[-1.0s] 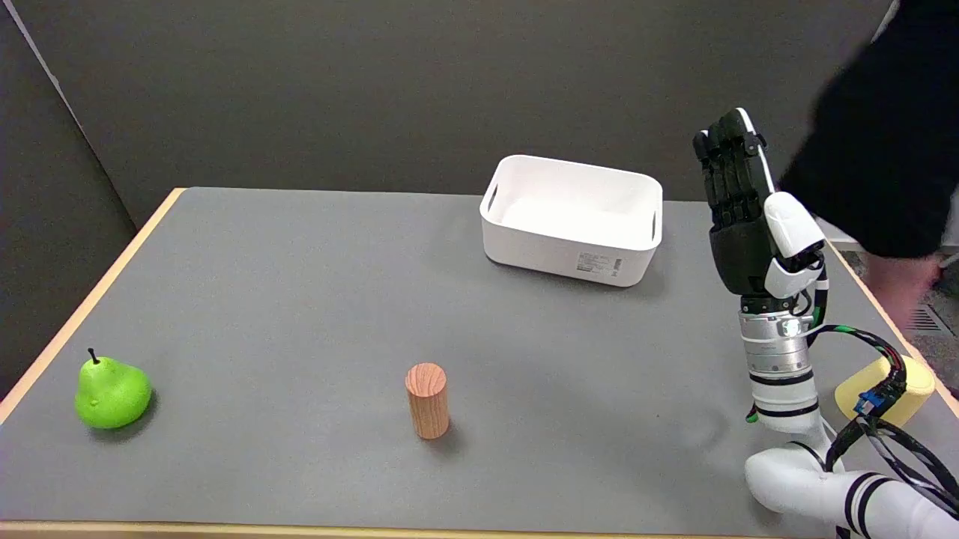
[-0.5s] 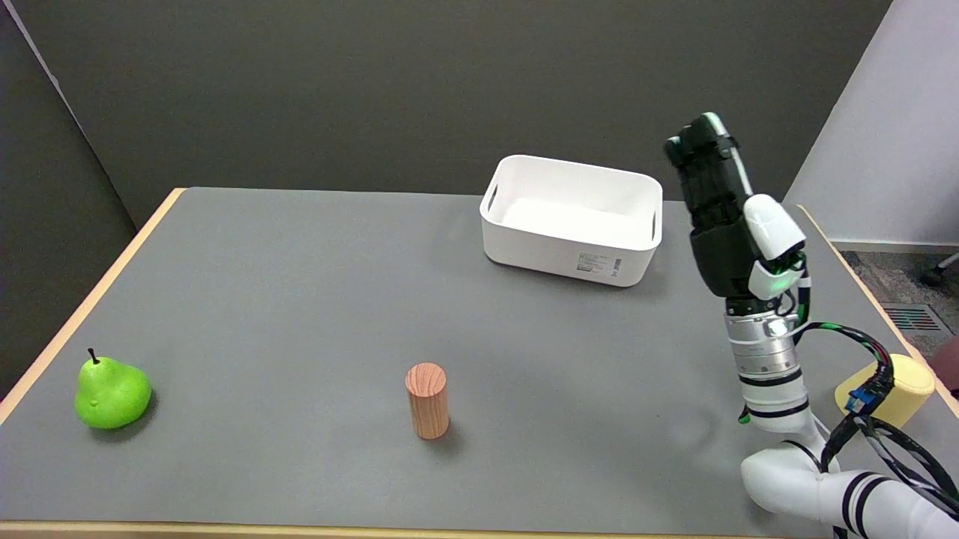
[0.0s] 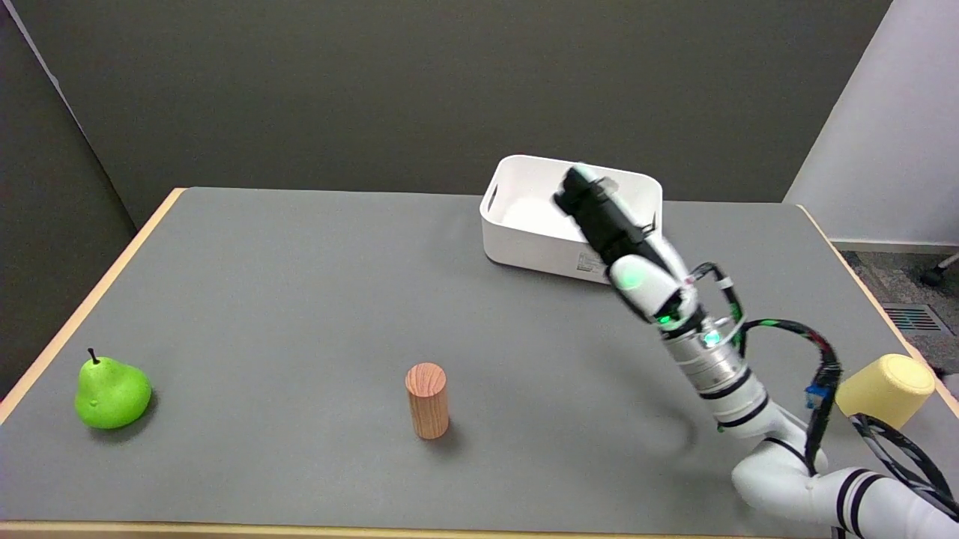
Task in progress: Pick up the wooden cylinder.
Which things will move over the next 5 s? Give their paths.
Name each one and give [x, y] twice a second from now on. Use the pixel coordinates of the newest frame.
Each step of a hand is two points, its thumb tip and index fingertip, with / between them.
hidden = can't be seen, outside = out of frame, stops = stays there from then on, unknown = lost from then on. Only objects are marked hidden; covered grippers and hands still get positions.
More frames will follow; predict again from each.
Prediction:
five-fingered robot hand: [619, 262]/[578, 166] [520, 284]/[466, 235] [476, 313]/[434, 260] [431, 341]/[401, 285] [409, 367]/[386, 303] [401, 392]/[382, 316] [394, 413]/[379, 326] [393, 419]/[379, 331] [391, 417]/[379, 333] [393, 408]/[379, 328] [394, 401]/[379, 327]

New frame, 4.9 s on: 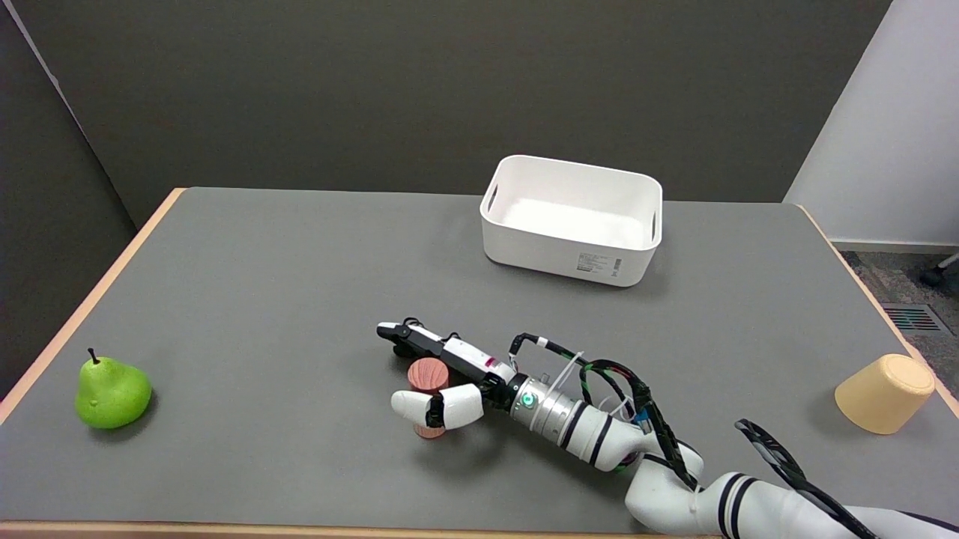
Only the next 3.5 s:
wooden cylinder: [429, 398] [430, 397] [431, 396] [431, 394] [434, 388] [451, 388] [451, 385] [448, 361]
five-fingered robot hand: [394, 401]/[379, 325] [396, 398]/[377, 335] [398, 396]/[376, 346] [398, 394]/[381, 360] [395, 399]/[402, 378] [400, 388]/[412, 368] [402, 382]/[409, 362] [399, 358]/[406, 338]

